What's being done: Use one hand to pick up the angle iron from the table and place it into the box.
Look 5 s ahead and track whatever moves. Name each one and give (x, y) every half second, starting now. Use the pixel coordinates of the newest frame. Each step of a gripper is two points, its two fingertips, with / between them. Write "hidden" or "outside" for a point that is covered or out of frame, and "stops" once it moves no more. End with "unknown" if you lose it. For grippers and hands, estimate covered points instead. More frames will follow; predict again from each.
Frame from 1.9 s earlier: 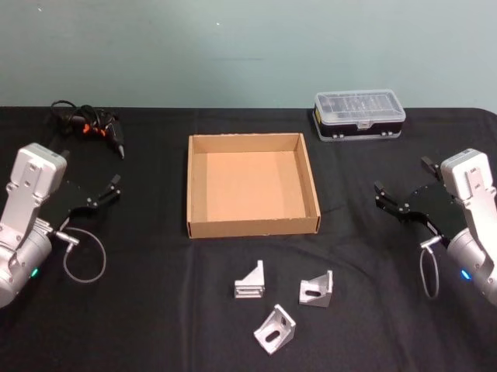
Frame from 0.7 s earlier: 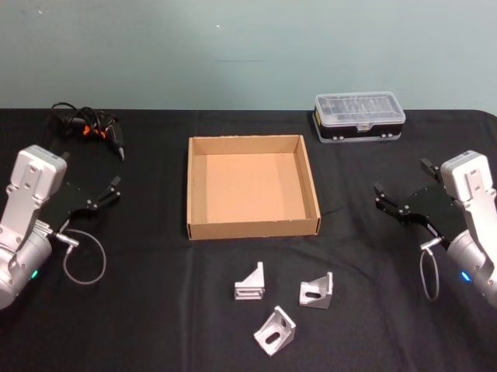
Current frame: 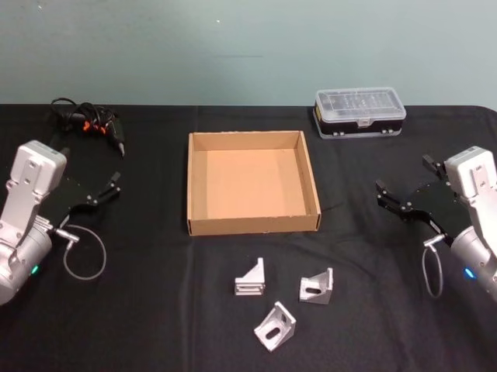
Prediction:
silver angle bracket: (317, 290) (317, 290) (317, 290) (317, 290) (317, 290) (317, 290) (317, 290) (317, 289) (316, 288) (315, 278) (310, 233)
robot's right gripper: (381, 186)/(425, 162) (377, 192)/(417, 161) (367, 247)/(392, 202) (359, 294)/(372, 244) (348, 311)/(356, 263) (335, 314)/(342, 266) (323, 307)/(329, 261) (316, 311)/(321, 265) (315, 306)/(320, 271) (316, 300)/(319, 279) (316, 272)/(319, 250)

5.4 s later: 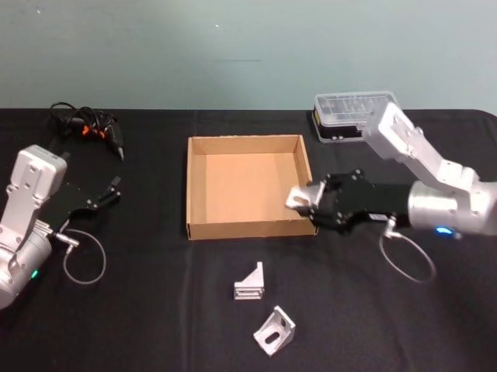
silver angle bracket: (306, 197) (293, 188) (282, 184) (280, 196) stops
robot's right gripper: (304, 209)/(312, 189) (283, 177)/(295, 162) (277, 192)/(289, 178) (274, 202)/(289, 182) (281, 194)/(308, 161) (283, 205)/(316, 170) (269, 257)/(299, 220) (270, 311)/(297, 270) (270, 334)/(294, 293) (267, 340)/(290, 299) (268, 333)/(284, 304)

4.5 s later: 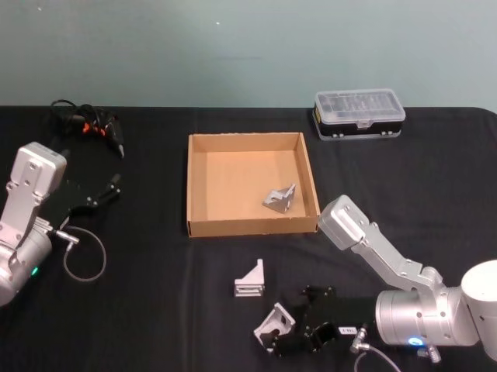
silver angle bracket: (275, 329) (275, 329) (274, 334) (280, 307) (284, 245) (274, 210) (258, 200) (248, 195) (247, 197) stops
robot's right gripper: (267, 340)/(290, 299) (268, 333)/(284, 304) (272, 326)/(277, 317) (275, 316)/(279, 310) (293, 229)/(297, 223) (271, 191)/(275, 186) (253, 179)/(257, 174) (250, 185)/(253, 181) (246, 186)/(259, 172) (255, 189)/(281, 158) (267, 253)/(282, 208)

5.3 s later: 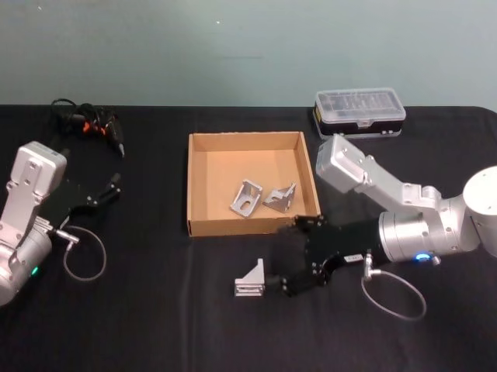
silver angle bracket: (251, 281) (251, 281) (251, 281) (251, 281) (251, 281) (251, 281) (250, 275) (251, 247) (269, 176) (272, 151) (271, 156)
robot's right gripper: (273, 283)/(282, 235) (283, 305)/(288, 256) (274, 300)/(279, 254) (263, 296)/(268, 251) (255, 296)/(260, 251) (250, 299)/(254, 256) (250, 290)/(253, 265) (249, 260)/(253, 235) (267, 178)/(279, 157) (266, 148)/(282, 133) (263, 161)/(280, 149)

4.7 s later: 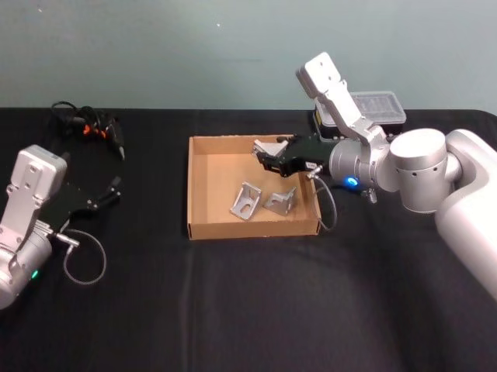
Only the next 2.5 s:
silver angle bracket: (269, 151) (273, 159) (271, 162) stops
robot's right gripper: (262, 154)/(279, 140) (266, 164)/(283, 152) (261, 169)/(288, 149) (269, 151)/(304, 127) (317, 155)/(357, 130) (344, 168)/(386, 145)

